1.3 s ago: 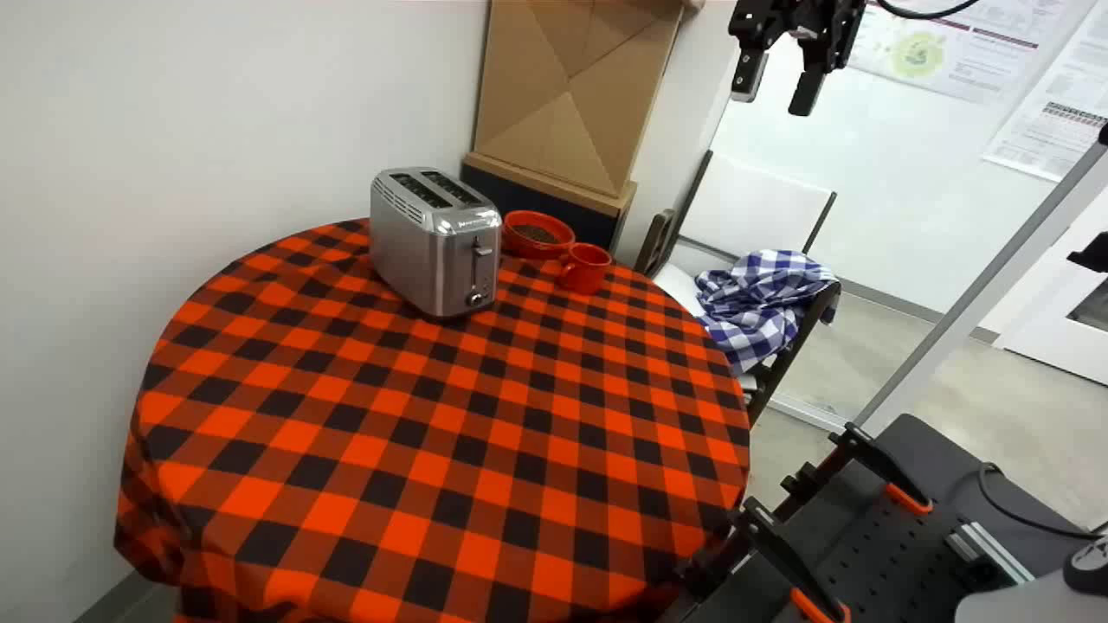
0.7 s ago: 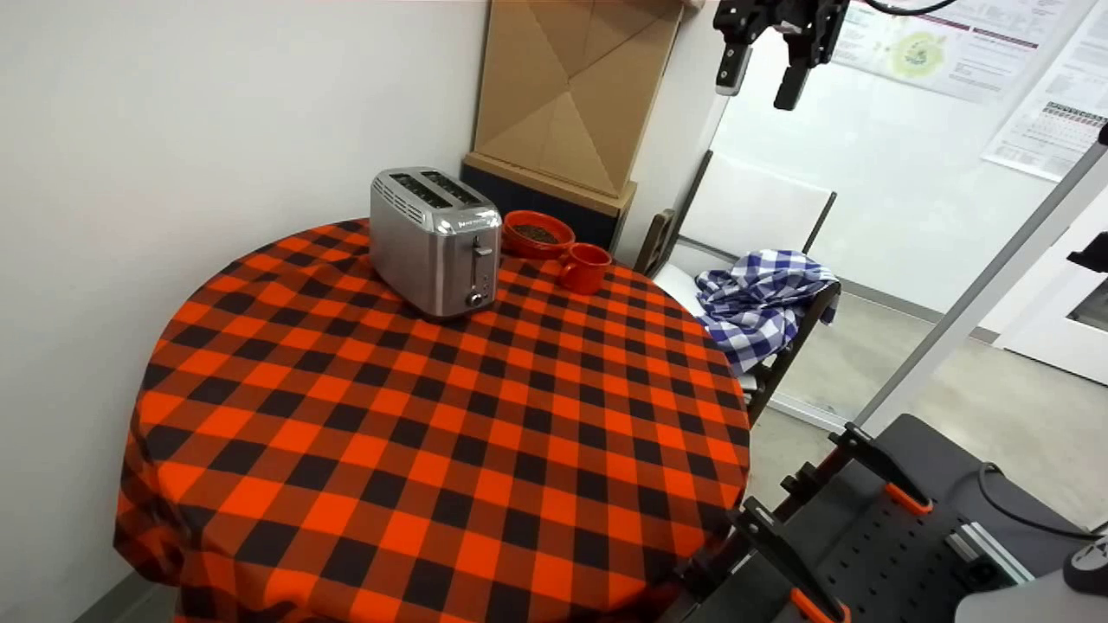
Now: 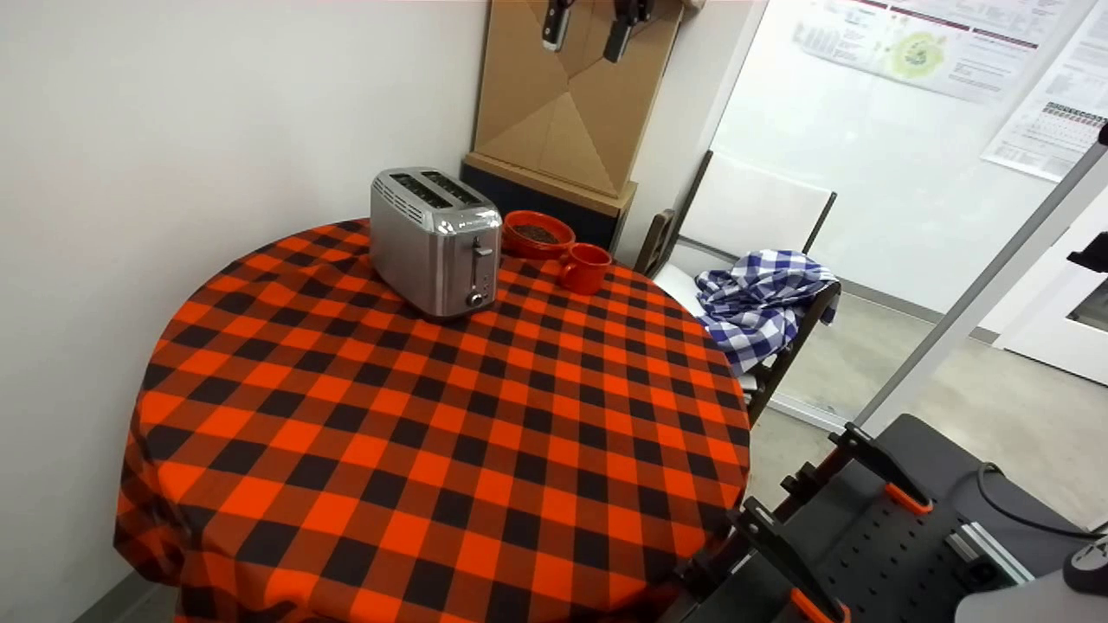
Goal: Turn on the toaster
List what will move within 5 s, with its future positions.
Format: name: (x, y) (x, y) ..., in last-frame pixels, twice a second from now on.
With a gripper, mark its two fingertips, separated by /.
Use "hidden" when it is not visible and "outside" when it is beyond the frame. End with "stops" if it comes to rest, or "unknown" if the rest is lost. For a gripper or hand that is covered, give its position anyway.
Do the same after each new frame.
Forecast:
toaster lever: (483, 249) (483, 249) (483, 249) (483, 249) (483, 249) (483, 249) (483, 253) (482, 263) (479, 279) stops
gripper: (608, 60)/(553, 50) (535, 96)/(505, 95) (481, 145)/(480, 145) (456, 171)/(456, 171) (471, 189)/(471, 189) (484, 222)/(484, 222) (480, 241)/(479, 241) (477, 259)/(477, 260) (475, 281)/(475, 281) (476, 280)/(475, 280) (519, 265)/(498, 274)

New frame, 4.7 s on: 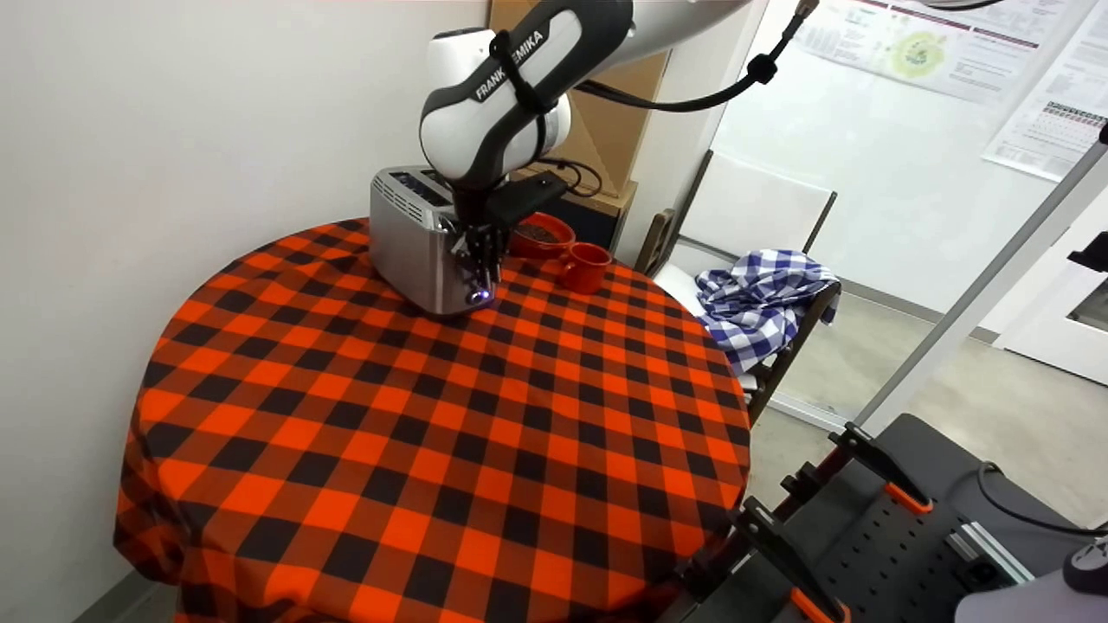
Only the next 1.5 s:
gripper: (491, 281)/(482, 287) (544, 224)/(513, 231) (586, 142)/(548, 142) (639, 106)/(602, 102)

